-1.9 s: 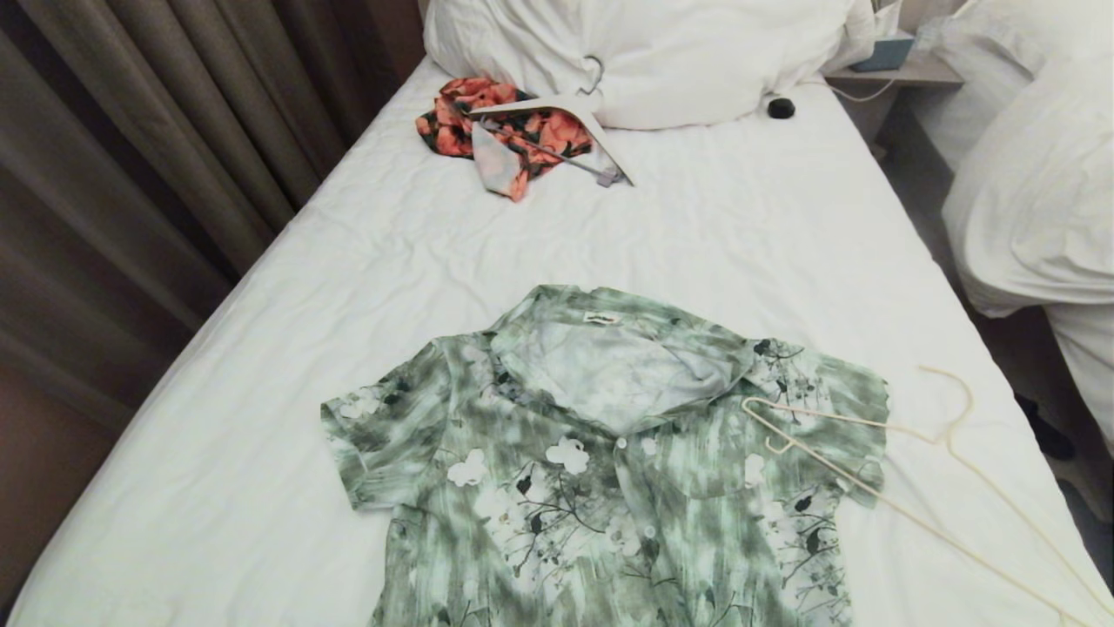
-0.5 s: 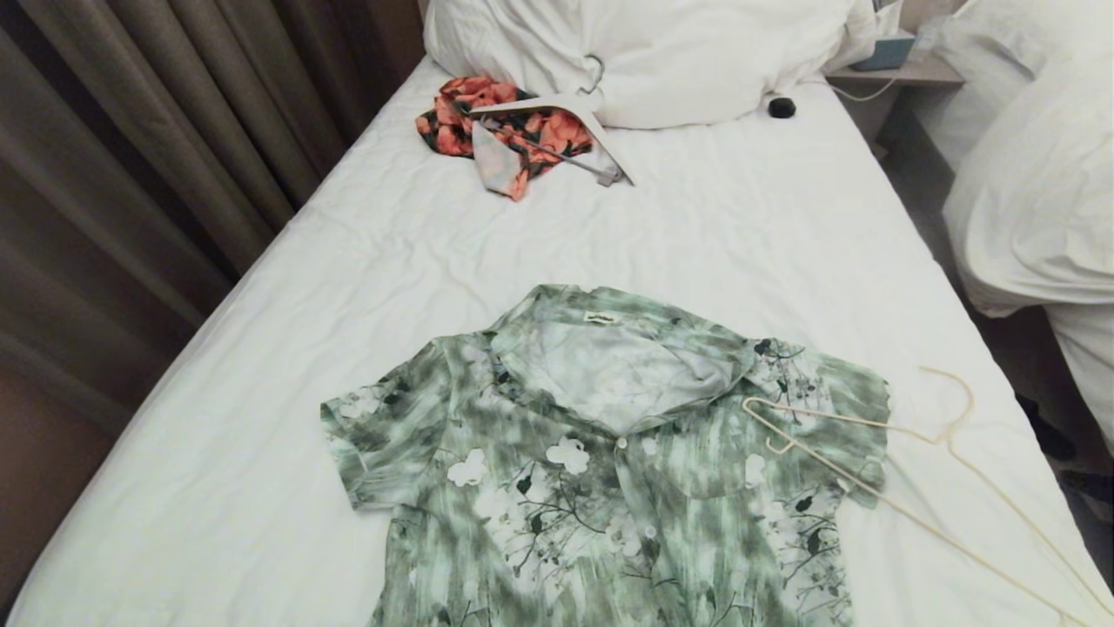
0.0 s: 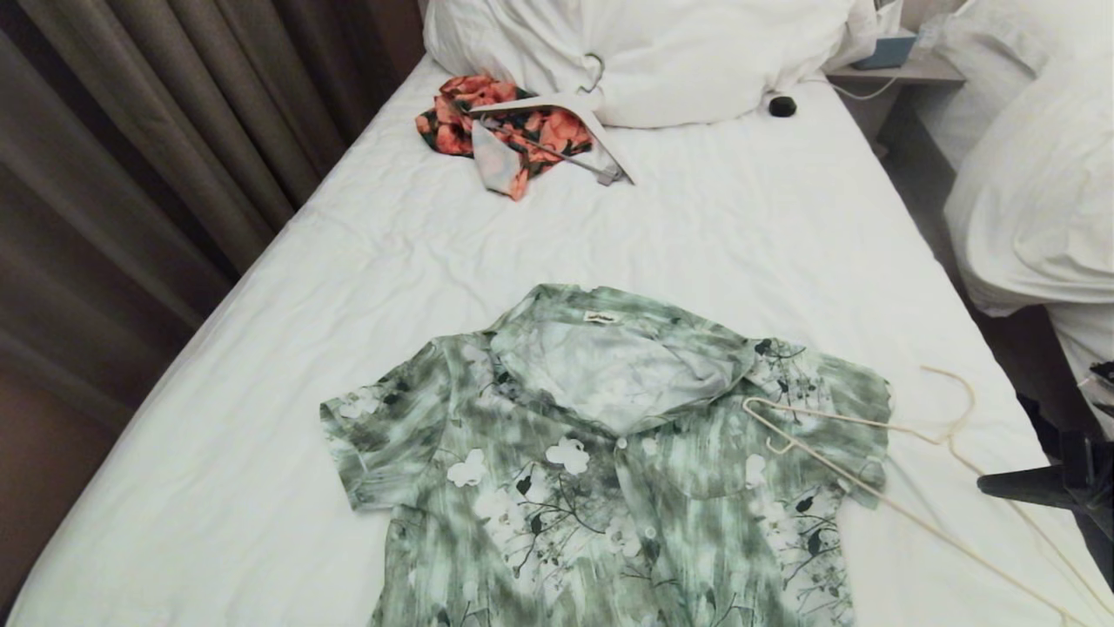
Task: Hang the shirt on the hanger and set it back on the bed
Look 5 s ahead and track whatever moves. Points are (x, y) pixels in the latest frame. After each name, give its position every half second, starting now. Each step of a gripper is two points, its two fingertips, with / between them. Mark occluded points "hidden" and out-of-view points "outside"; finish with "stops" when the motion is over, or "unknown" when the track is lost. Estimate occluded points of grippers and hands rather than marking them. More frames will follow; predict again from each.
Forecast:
thin cream hanger: (936, 488) (936, 488) (936, 488) (929, 488) (918, 489) (911, 490) (907, 490) (917, 482) (946, 447) (935, 402) (932, 362)
robot's right gripper: (985, 489)/(986, 490) (1027, 504)/(1028, 504) (1015, 495)/(1029, 518) (991, 468)/(1004, 502) (941, 465)/(950, 504) (906, 497)/(913, 516) (892, 501)/(895, 511) (912, 490)/(912, 490) (954, 462)/(953, 462) (940, 430)/(939, 427) (911, 380)/(910, 376)

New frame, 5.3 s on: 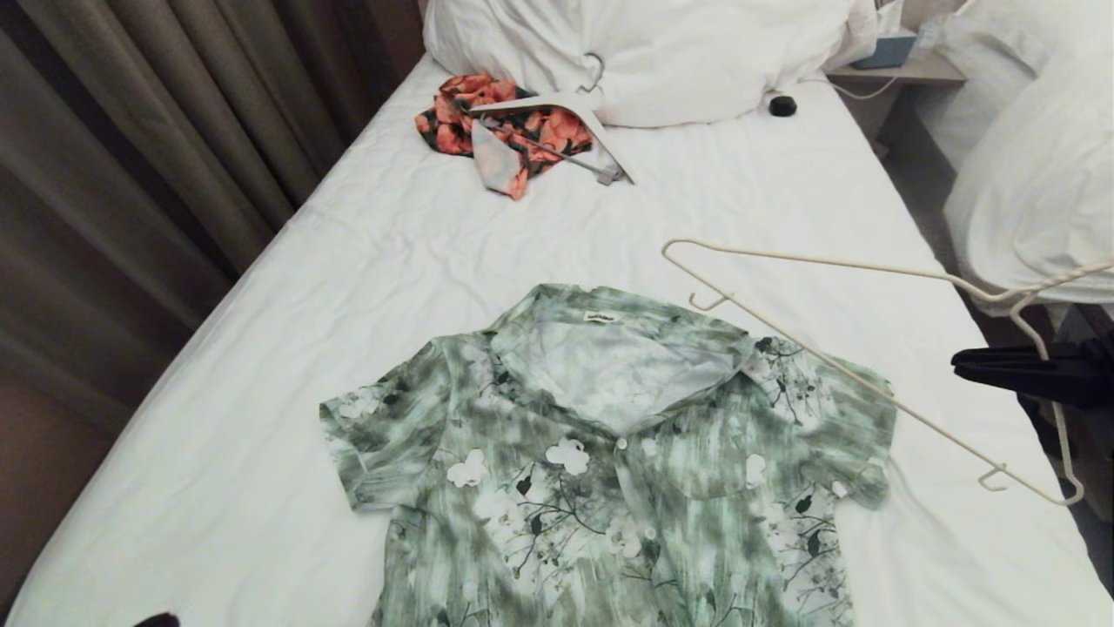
thin cream hanger: (938, 338) (948, 328) (929, 331) (908, 335) (904, 337) (900, 341) (897, 343) (883, 350) (862, 361) (822, 375) (752, 370)
robot's left gripper: (175, 622)/(176, 623) (348, 449)/(349, 449) (473, 385)/(480, 386) (504, 367)/(547, 371) (494, 366)/(549, 370) (482, 375)/(543, 380) (497, 371)/(558, 375) (521, 372)/(558, 375) (547, 344)/(548, 344) (543, 324)/(544, 324) (562, 299)/(563, 299)
robot's right gripper: (951, 369)/(950, 365) (963, 359)/(962, 355) (934, 354)/(932, 351) (915, 366)/(913, 363) (911, 368)/(910, 365) (905, 373)/(904, 370) (904, 373)/(903, 370) (900, 375)/(898, 372) (874, 389)/(873, 386) (835, 408)/(834, 405) (770, 398)/(770, 396)

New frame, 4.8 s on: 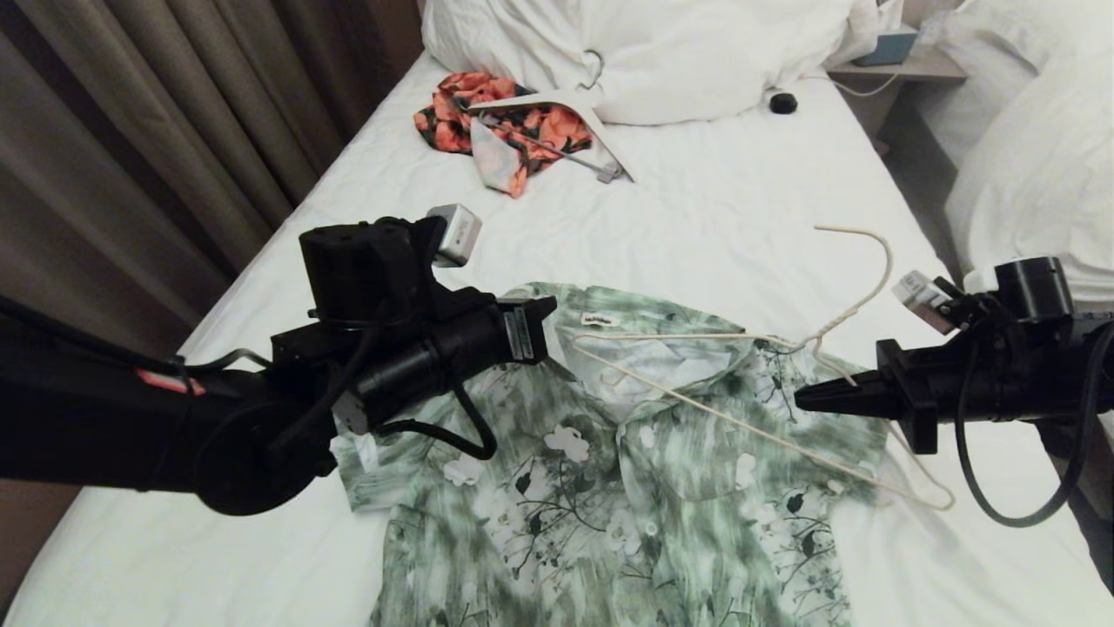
green floral shirt: (613, 467) (617, 463) (623, 460) (617, 448) (610, 437) (593, 419) (578, 411) (555, 395) (519, 350) (493, 311) (488, 300)
thin cream hanger: (783, 376) (708, 362) (675, 362) (657, 338) (639, 313) (639, 297) (637, 284) (619, 251) (612, 203) (619, 139) (631, 122)
robot's left gripper: (552, 305)/(554, 305) (584, 292)/(585, 292) (611, 274)/(613, 274) (689, 283)/(691, 283) (708, 280)/(711, 281) (773, 334)/(777, 335) (729, 351)/(824, 387) (689, 449)/(828, 550) (613, 464)/(750, 586) (429, 450)/(514, 537) (230, 412)/(233, 415)
robot's right gripper: (797, 405)/(796, 403) (730, 385)/(730, 383) (694, 394)/(694, 391) (687, 376)/(686, 373) (615, 347)/(615, 344) (620, 339)/(621, 336) (643, 325)/(644, 322) (644, 281)/(644, 279) (634, 263)/(635, 259) (667, 111)/(667, 110) (697, 129)/(697, 128)

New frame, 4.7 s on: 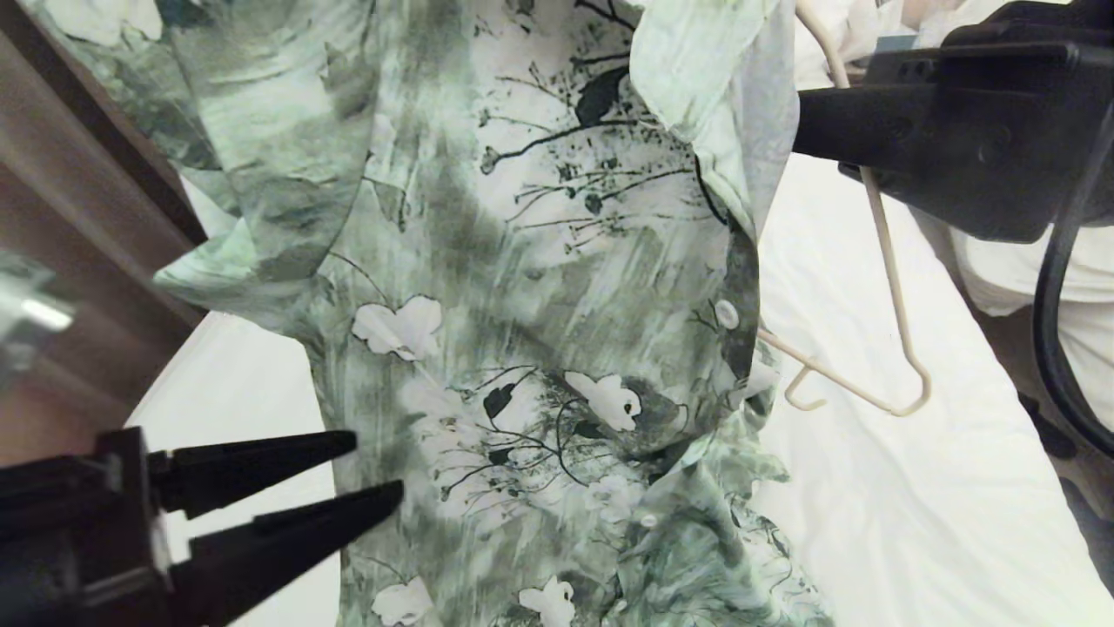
green floral shirt: (484, 296) (492, 304) (486, 331) (479, 358) (479, 371) (478, 380) (475, 380) (475, 383) (472, 380) (463, 385) (459, 385)
thin cream hanger: (627, 105) (635, 137) (624, 200) (611, 262) (588, 279) (574, 289) stops
robot's left gripper: (346, 444)/(393, 497) (107, 319)/(108, 320) outside (75, 99)/(72, 222) (262, 92)/(295, 255) (349, 140)/(384, 313) (381, 168)/(418, 337) (386, 178)/(424, 337) (395, 218)/(413, 291) (399, 247)/(402, 260) (397, 245)/(400, 258)
robot's right gripper: (694, 116)/(693, 116) (679, 165)/(678, 164) (638, 263)/(638, 259) (629, 305)/(628, 300) (604, 325)/(604, 320) (591, 339)/(591, 333) (591, 344)/(591, 338) (595, 347)/(595, 341) stops

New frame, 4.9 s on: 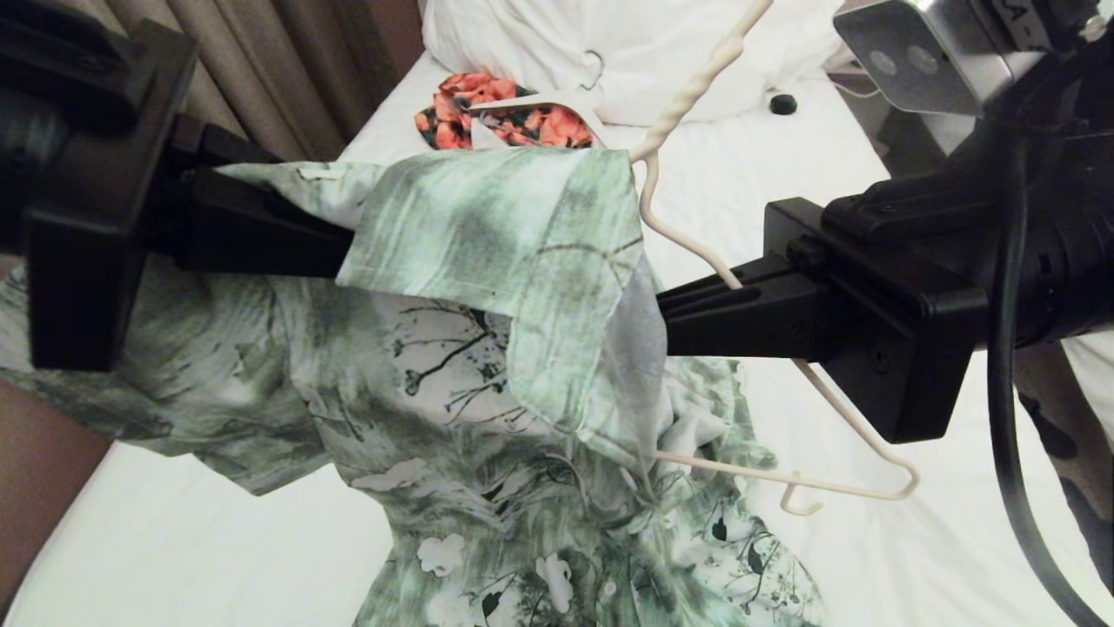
green floral shirt: (463, 385) (434, 382) (404, 380) (388, 367) (381, 342) (383, 320) (374, 311) (357, 306) (349, 303) (358, 303) (367, 303)
thin cream hanger: (583, 298) (559, 282) (534, 267) (500, 222) (487, 167) (492, 87) (492, 35) (487, 18) (488, 4) (494, 4) (501, 4)
robot's left gripper: (398, 245)/(401, 258) (395, 239)/(398, 252) (368, 235)/(370, 244) (323, 221)/(324, 230) (321, 173)/(324, 179) (381, 138)/(385, 140) (320, 31)/(322, 27) outside outside outside outside
robot's right gripper: (598, 351)/(598, 345) (599, 391)/(598, 311) (711, 413)/(689, 300) (884, 277)/(852, 240) (841, 203)/(842, 204) (818, 217)/(819, 219) (774, 291)/(775, 292) (702, 311)/(703, 312) (676, 305)/(679, 308) (638, 300)/(678, 343) (589, 294)/(646, 351)

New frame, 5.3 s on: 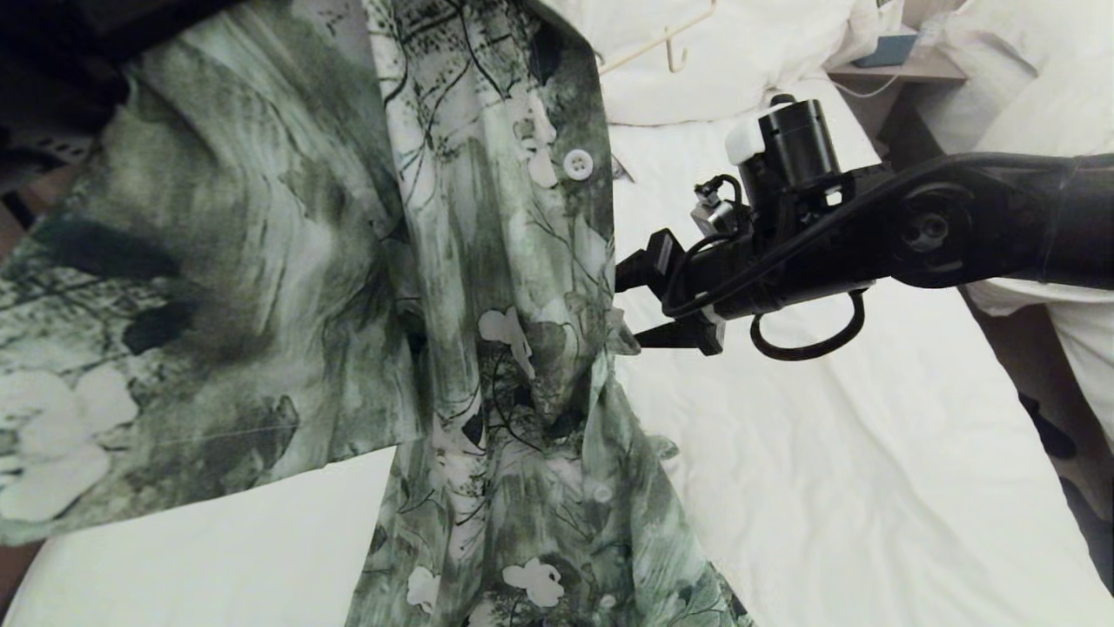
green floral shirt: (373, 303) (365, 308) (372, 317) (380, 323) (369, 318) (384, 309) (396, 303) (392, 299) stops
thin cream hanger: (505, 4) (499, 6) (497, 19) (504, 47) (503, 25) (527, 20) (539, 16) (535, 8) stops
robot's left gripper: outside outside (354, 9)/(355, 2) (389, 86)/(391, 82) (354, 8)/(355, 1) (402, 8)/(404, 1) (427, 3)/outside outside outside stops
robot's right gripper: (582, 298)/(629, 344) (591, 318)/(592, 319) (668, 258)/(669, 259) (715, 211)/(716, 212) (687, 258)/(688, 259) (640, 285)/(679, 323) (612, 294)/(670, 346) (608, 322)/(642, 351) (625, 337)/(626, 338) (609, 321)/(642, 348) (578, 322)/(639, 368)

